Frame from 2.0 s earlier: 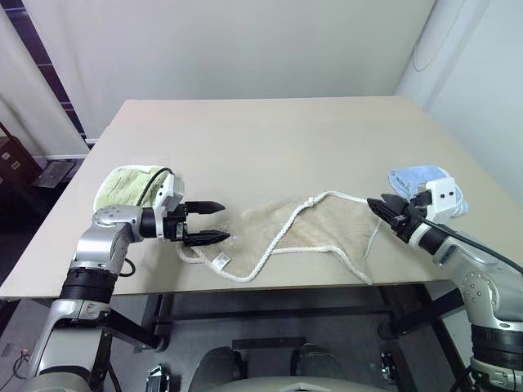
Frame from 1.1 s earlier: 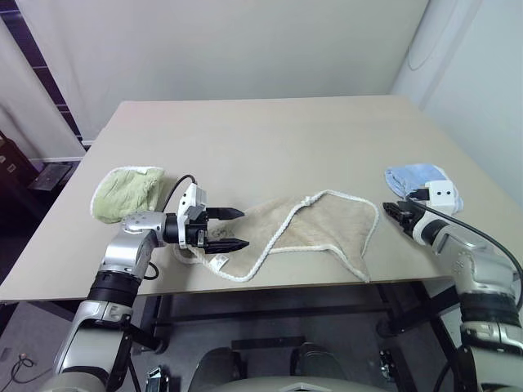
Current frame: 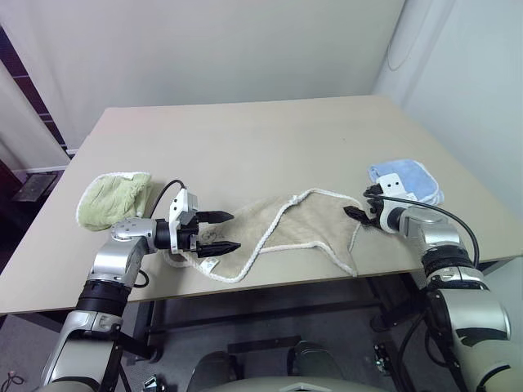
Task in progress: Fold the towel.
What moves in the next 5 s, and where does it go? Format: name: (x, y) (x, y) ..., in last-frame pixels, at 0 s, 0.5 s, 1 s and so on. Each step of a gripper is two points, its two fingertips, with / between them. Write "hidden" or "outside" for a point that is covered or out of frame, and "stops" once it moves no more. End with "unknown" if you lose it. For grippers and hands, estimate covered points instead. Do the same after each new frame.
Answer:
beige towel: (276, 233) (276, 233) (292, 220) (295, 194) (297, 169) (300, 161) (301, 163) (295, 176) (286, 170) (291, 136) (282, 200)
left gripper: (235, 216)/(241, 245) (235, 216)/(241, 245) (243, 225)/(247, 257) (247, 236)/(251, 269) (251, 244)/(256, 277) (257, 245)/(261, 272) (258, 244)/(258, 251) (227, 185)/(227, 190) (202, 116)/(201, 120) (193, 97)/(194, 101) (195, 177)/(197, 180)
right gripper: (343, 208)/(367, 194) (346, 207)/(354, 203) (351, 164)/(355, 162) (350, 120)/(353, 117) (341, 83)/(345, 80) (336, 73)/(340, 71) (341, 74)/(345, 72) (361, 90)/(365, 87) (380, 113)/(383, 110) (392, 96)/(395, 93) (366, 199)/(370, 199)

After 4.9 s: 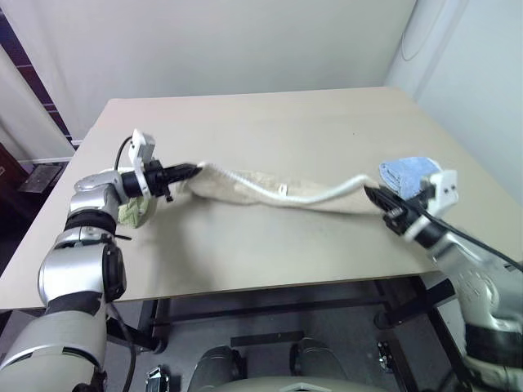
beige towel: (283, 193) (277, 228) (283, 239) (283, 238) (283, 238) (283, 237) (283, 237) (283, 237) (283, 237) (285, 237) (296, 235)
left gripper: (200, 167)/(202, 169) (174, 219)/(176, 222) (171, 207)/(172, 209) (175, 200)/(181, 206) (178, 194)/(191, 203) (184, 187)/(199, 199) (201, 203)/(209, 221) (215, 216)/(218, 240) (215, 221)/(219, 245) stops
right gripper: (364, 187)/(367, 186) (378, 249)/(381, 249) (390, 243)/(395, 243) (382, 238)/(391, 239) (374, 232)/(388, 234) (364, 231)/(368, 237) (366, 242)/(371, 255) (366, 248)/(372, 269) (369, 248)/(375, 270) (375, 243)/(382, 266) (389, 244)/(393, 255)

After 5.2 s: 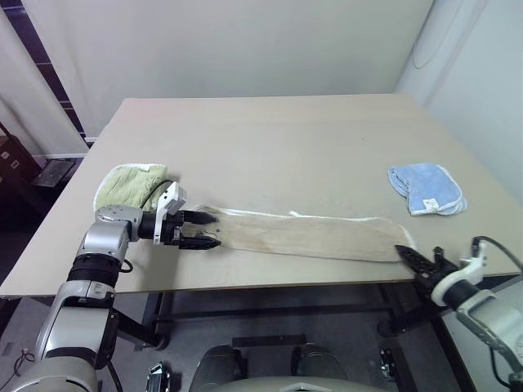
beige towel: (301, 234) (318, 231) (291, 231) (290, 233) stops
left gripper: (217, 220)/(221, 243) (218, 220)/(223, 243) (219, 220)/(225, 242) (246, 209)/(249, 222) (279, 195)/(279, 198) (306, 219)/(308, 223) (302, 231)/(305, 241) (242, 211)/(246, 228) (206, 241)/(204, 245) (221, 237)/(210, 246) (220, 235)/(207, 246)
right gripper: (395, 245)/(398, 251) (388, 201)/(391, 206) (305, 233)/(308, 237) (318, 221)/(323, 222) (338, 201)/(344, 198) (321, 210)/(325, 210) (318, 214)/(321, 214) (312, 207)/(316, 205) (300, 213)/(304, 212) (303, 207)/(306, 207) (308, 206)/(310, 206)

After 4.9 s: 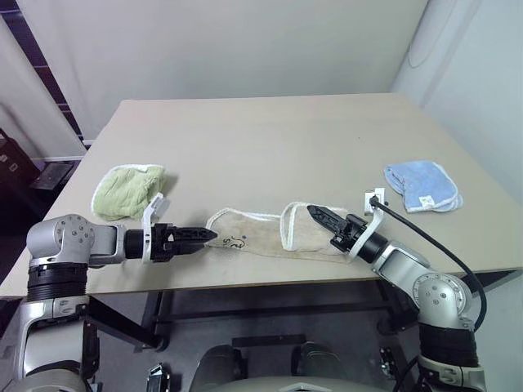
beige towel: (288, 234) (285, 233) (283, 232) (285, 231) (304, 231) (313, 232) (314, 233) (313, 233) (315, 232) (309, 234) (306, 234)
left gripper: (218, 235)/(205, 246) (229, 234)/(216, 247) (214, 232)/(209, 237) (217, 223)/(215, 226) (261, 212)/(259, 214) (323, 234)/(321, 235) (337, 232)/(336, 238) (337, 204)/(345, 223) (288, 205)/(288, 207) (303, 233)/(303, 235) (293, 207)/(303, 225)
right gripper: (306, 207)/(309, 207) (312, 206)/(315, 205) (315, 205)/(317, 205) (323, 209)/(325, 209) (343, 211)/(346, 210) (366, 214)/(369, 213) (373, 212)/(376, 211) (371, 204)/(373, 203) (342, 187)/(346, 185) (309, 227)/(311, 226) (322, 220)/(333, 217)

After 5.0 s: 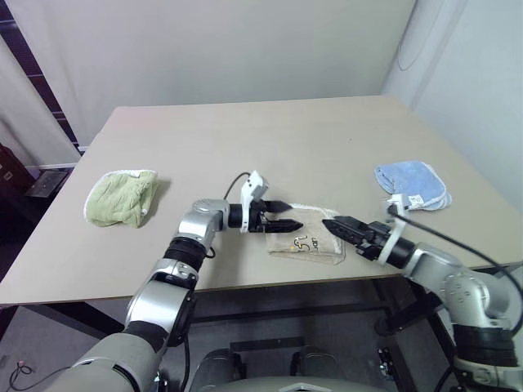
beige towel: (306, 234) (306, 234) (305, 227) (305, 216) (400, 123) (417, 149) (412, 167) (417, 170) (416, 169) (418, 171) (425, 173)
left gripper: (293, 207)/(303, 225) (271, 212)/(279, 235) (266, 216)/(275, 242) (268, 215)/(277, 240) (275, 212)/(285, 236) (275, 212)/(287, 237) (272, 214)/(284, 238) (276, 215)/(288, 238) (272, 206)/(284, 228) (256, 193)/(268, 217) (241, 189)/(253, 214)
right gripper: (322, 220)/(333, 217) (328, 225)/(342, 233) (320, 225)/(334, 235) (318, 219)/(323, 225) (402, 136)/(406, 138) (416, 150)/(420, 150) (411, 174)/(415, 174) (414, 174)/(419, 179) (427, 183)/(427, 190) (387, 197)/(397, 193) (341, 224)/(365, 197)

